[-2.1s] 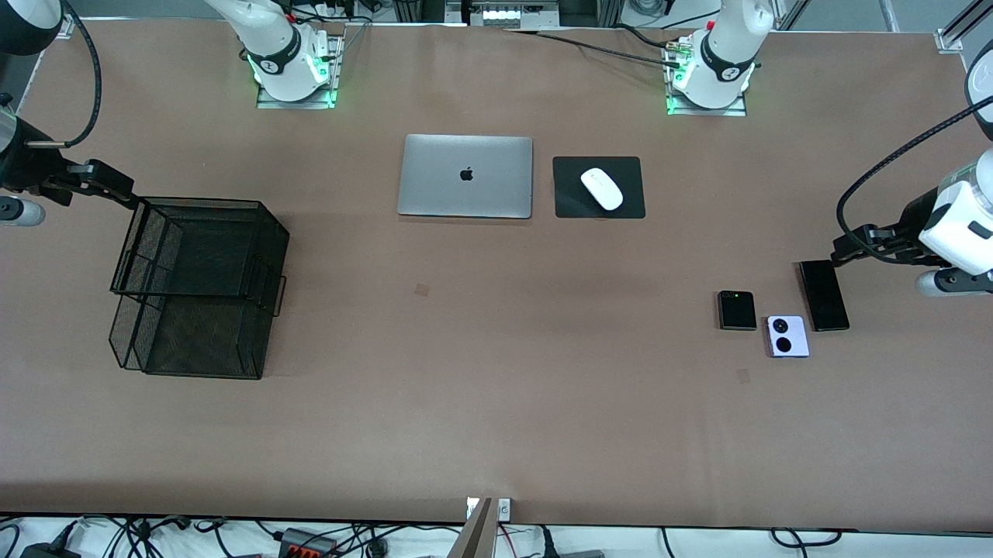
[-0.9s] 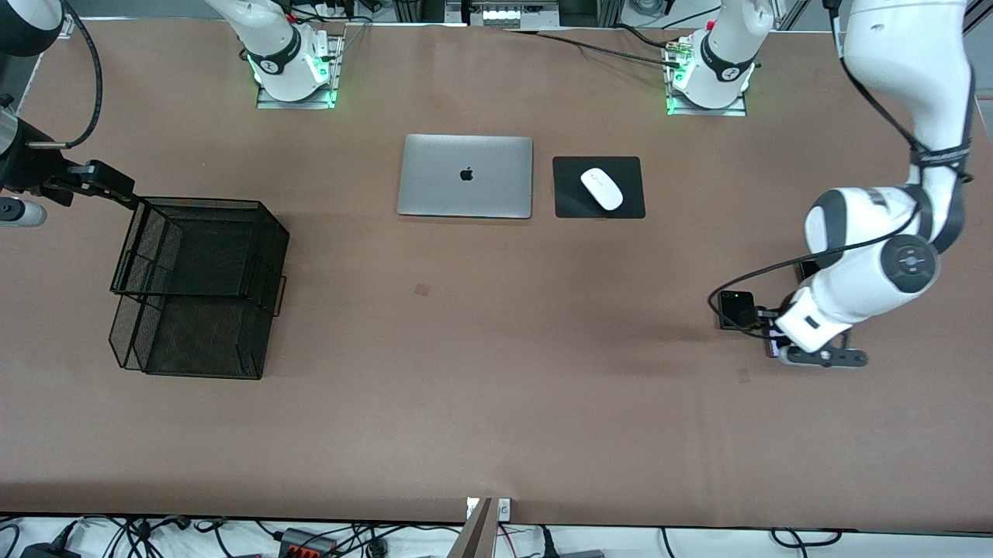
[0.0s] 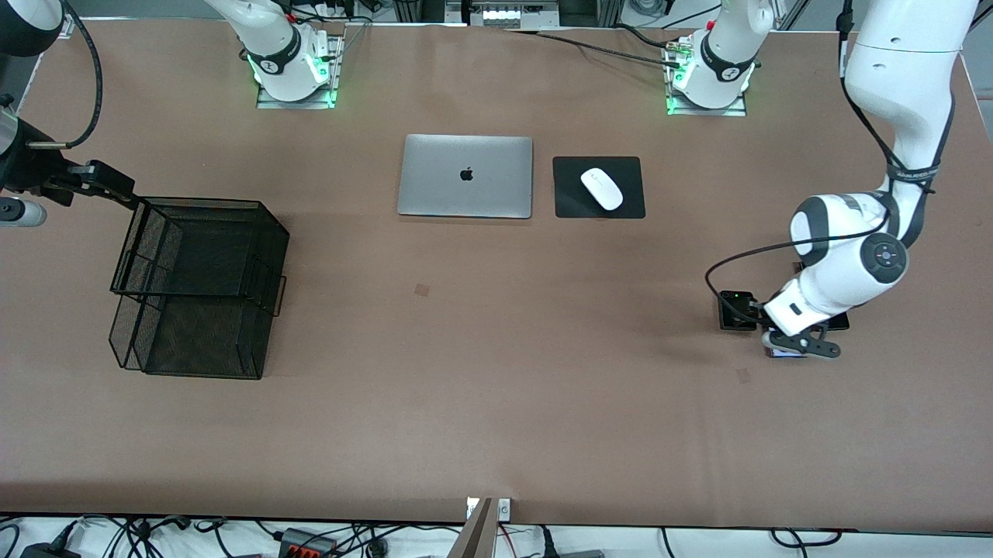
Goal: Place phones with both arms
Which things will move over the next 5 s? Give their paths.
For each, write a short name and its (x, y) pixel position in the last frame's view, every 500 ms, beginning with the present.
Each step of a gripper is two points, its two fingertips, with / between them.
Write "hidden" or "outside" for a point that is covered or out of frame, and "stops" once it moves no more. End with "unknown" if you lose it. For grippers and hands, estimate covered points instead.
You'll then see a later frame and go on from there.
small black folded phone: (737, 310) (737, 310) (737, 310) (737, 310) (720, 309) (696, 307) (642, 302) (554, 293) hidden (470, 308) (470, 310)
robot's left gripper: (734, 323)/(775, 331) (713, 313)/(753, 322) (713, 308)/(752, 315) (717, 309)/(755, 316) (716, 311)/(751, 318) (710, 311)/(742, 314) (627, 311)/(662, 307) (503, 302)/(539, 299) (454, 302)/(489, 302) (450, 308)/(485, 310) (446, 313)/(486, 316)
robot's right gripper: (73, 202)/(134, 205) (73, 202)/(134, 205) (74, 202)/(134, 205) (75, 203)/(135, 206) (79, 208)/(138, 211) (84, 211)/(143, 214) (98, 220)/(156, 222) (138, 237)/(193, 235) (161, 247)/(214, 243) (167, 251)/(219, 247) (170, 253)/(222, 249)

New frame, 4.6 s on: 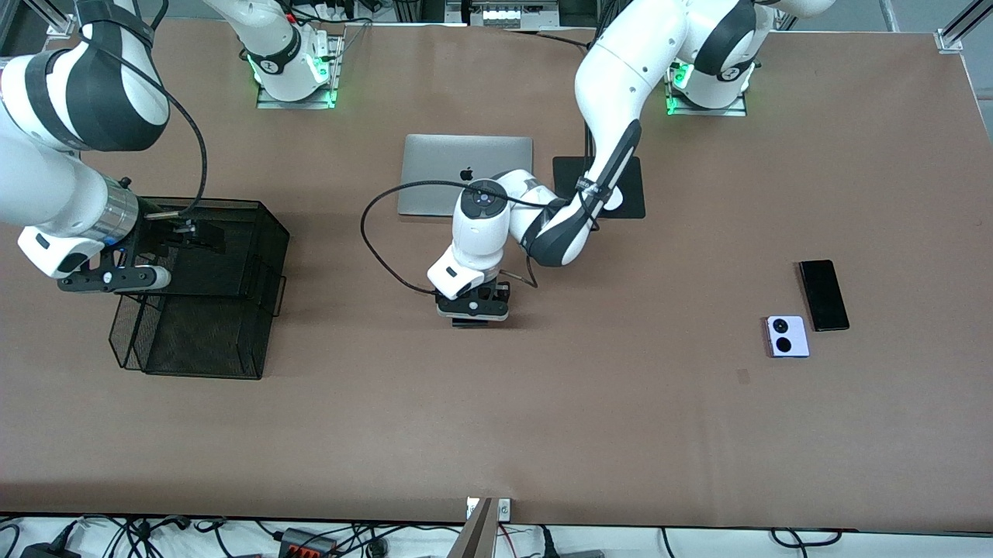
robot's left gripper: (451, 309)/(485, 311) (446, 314)/(487, 317) (483, 328)/(528, 333) (559, 336)/(610, 343) (659, 341)/(711, 349) (723, 338)/(771, 345) (745, 335)/(790, 339) (767, 336)/(810, 340) (762, 343)/(803, 348) (774, 343)/(815, 346) (766, 343)/(806, 344)
robot's right gripper: (168, 252)/(220, 248) (170, 253)/(222, 250) (188, 253)/(240, 247) (249, 272)/(298, 259) (344, 296)/(388, 276) (415, 314)/(455, 294) (449, 305)/(488, 290) (448, 305)/(487, 295) (451, 307)/(490, 299) stops

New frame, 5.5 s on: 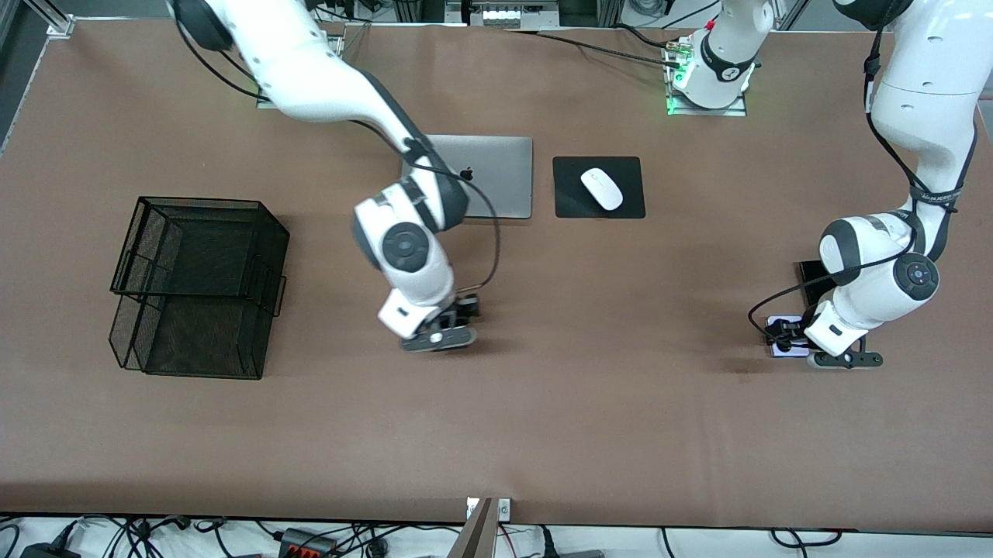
small black folded phone: (455, 316) (319, 316) (248, 291) (216, 267) (217, 264) (218, 261) stops
lilac folded phone: (788, 336) (779, 336) (714, 318) (580, 291) (529, 296) (478, 300) (450, 303) stops
robot's left gripper: (768, 342)/(807, 342) (759, 343)/(792, 342) (698, 332)/(729, 320) (564, 306)/(597, 288) (481, 305)/(515, 290) (432, 310)/(468, 304) (431, 308)/(467, 308) (430, 308)/(465, 309) (425, 308)/(465, 311) (428, 317)/(470, 320) (482, 348)/(529, 352)
robot's right gripper: (428, 325)/(463, 320) (300, 307)/(340, 309) (231, 272)/(271, 277) (197, 248)/(237, 252) (201, 238)/(239, 243) (199, 240)/(236, 245) (202, 242)/(239, 247) (191, 248)/(237, 254) (160, 261)/(211, 265) (197, 274)/(248, 274) (209, 275)/(259, 274)

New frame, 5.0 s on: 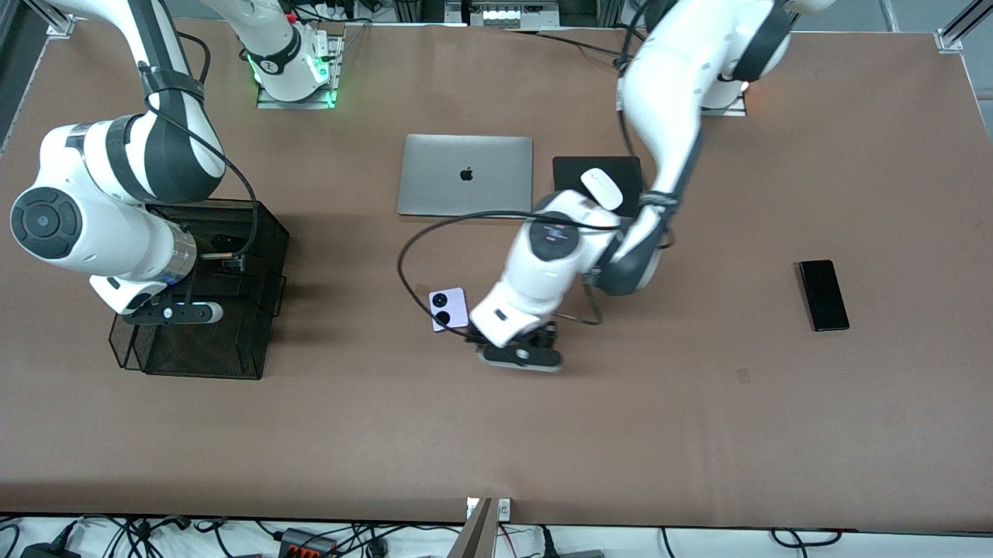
lilac folded phone: (448, 310) (448, 310) (448, 310) (448, 310) (448, 310) (448, 310) (448, 310) (439, 317) (362, 328) (259, 341) (200, 332)
robot's left gripper: (481, 347)/(527, 352) (591, 332)/(643, 333) (710, 330)/(761, 330) (789, 330)/(837, 333) (806, 328)/(850, 338) (820, 331)/(861, 338) (825, 327)/(863, 330) (813, 323)/(852, 324) (808, 315)/(845, 316) (809, 305)/(843, 306) (812, 304)/(842, 306)
robot's right gripper: (209, 275)/(259, 274) (267, 297)/(315, 289) (372, 320)/(415, 305) (414, 325)/(453, 308) (428, 315)/(466, 301) (426, 315)/(464, 303) (427, 316)/(465, 306) (427, 322)/(461, 314) (347, 340)/(386, 338) (237, 343)/(276, 343) (183, 334)/(222, 331)

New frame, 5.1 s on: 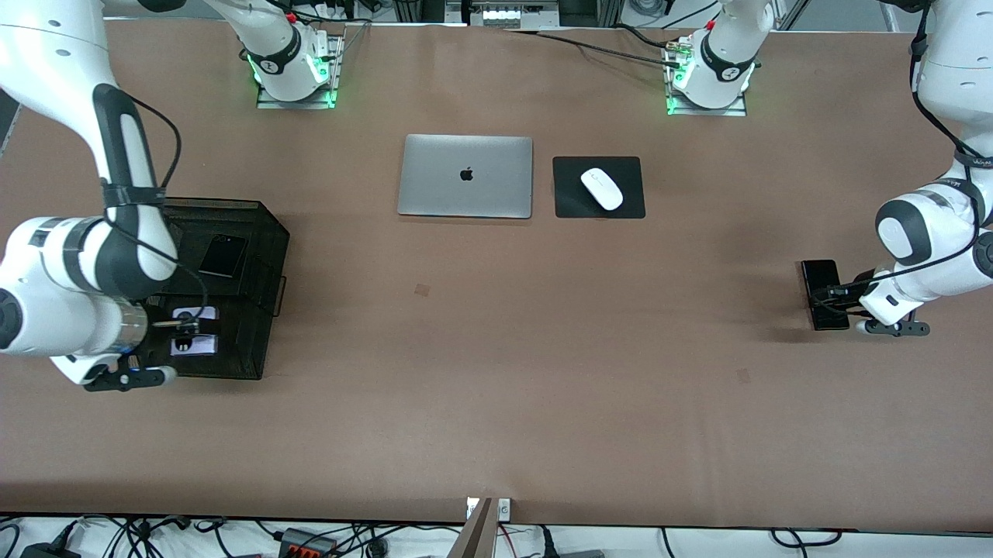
long black smartphone: (824, 295) (793, 292) (731, 288) (628, 283) (534, 289) (475, 308) (452, 318) stops
robot's left gripper: (812, 304)/(842, 306) (792, 301)/(821, 301) (730, 306)/(759, 299) (613, 301)/(642, 284) (527, 308)/(556, 290) (463, 326)/(492, 312) (429, 326)/(464, 328) (427, 317)/(460, 322) (430, 316)/(463, 321) (430, 318)/(465, 325) (435, 325)/(472, 332)
robot's right gripper: (178, 333)/(216, 330) (166, 327)/(205, 325) (174, 326)/(211, 324) (167, 328)/(211, 326) (129, 335)/(179, 332) (102, 331)/(156, 327) (116, 314)/(169, 313) (140, 314)/(192, 311) (156, 316)/(206, 312) (156, 316)/(207, 312) (167, 317)/(217, 311)

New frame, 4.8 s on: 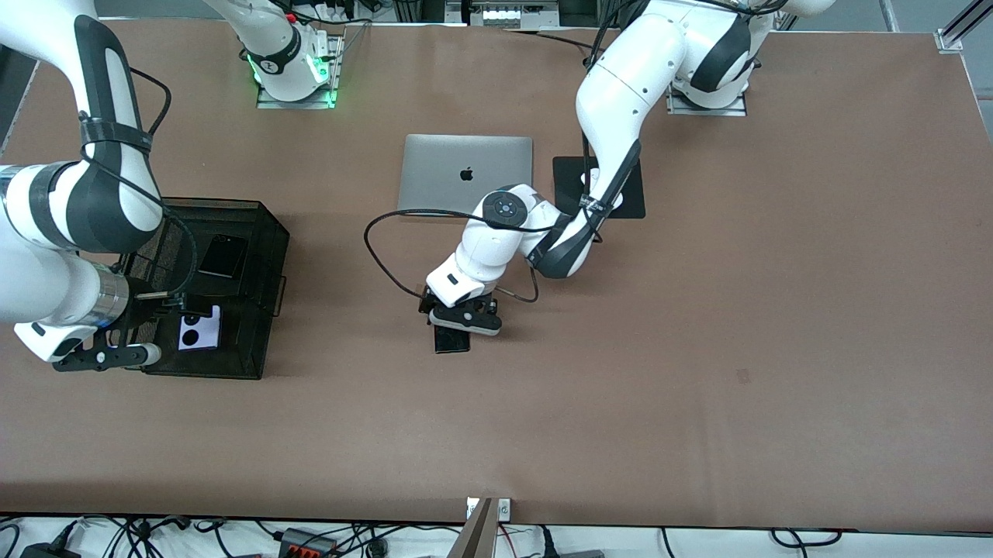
long black smartphone: (452, 316) (452, 316) (452, 316) (452, 316) (452, 316) (452, 316) (452, 316) (452, 316) (421, 328) (324, 330) (222, 304)
robot's left gripper: (429, 321)/(465, 328) (466, 341)/(505, 351) (529, 346)/(574, 354) (600, 324)/(650, 327) (702, 288)/(759, 287) (761, 255)/(822, 250) (756, 255)/(815, 249) (742, 252)/(800, 248) (780, 243)/(839, 239) (797, 241)/(853, 234) (819, 238)/(875, 234)
robot's right gripper: (158, 316)/(208, 312) (210, 317)/(260, 306) (277, 318)/(323, 303) (363, 325)/(406, 310) (411, 314)/(454, 306) (427, 309)/(468, 303) (430, 310)/(470, 302) (433, 312)/(467, 306) (421, 324)/(455, 320) (306, 318)/(346, 320) (199, 288)/(241, 289)

